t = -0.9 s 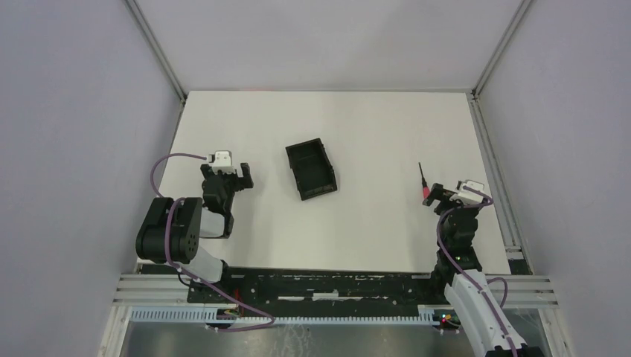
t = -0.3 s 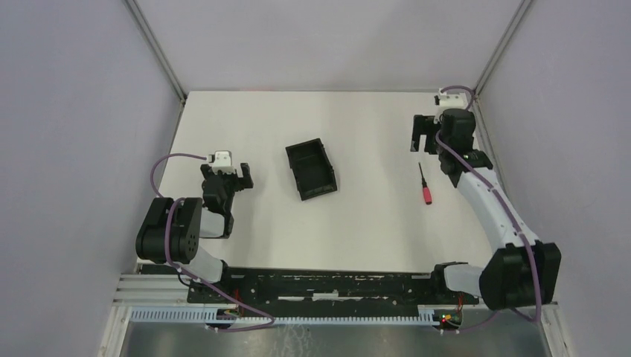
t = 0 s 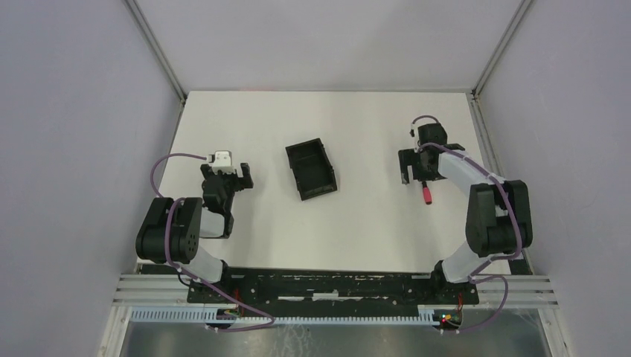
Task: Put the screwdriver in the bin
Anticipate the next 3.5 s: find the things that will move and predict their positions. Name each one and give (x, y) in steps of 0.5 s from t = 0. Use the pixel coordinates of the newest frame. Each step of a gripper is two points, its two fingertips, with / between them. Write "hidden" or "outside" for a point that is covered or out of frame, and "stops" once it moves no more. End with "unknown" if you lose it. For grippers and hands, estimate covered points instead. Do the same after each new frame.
red-handled screwdriver: (425, 186) (420, 186) (422, 149) (356, 158) (316, 167) (316, 174) stops
right gripper: (405, 182)/(441, 178) (417, 184)/(422, 183) (419, 147)/(424, 146) (353, 157)/(357, 155) (311, 166)/(315, 163) (307, 173)/(318, 165) (336, 149)/(373, 137) (397, 192)/(438, 191)

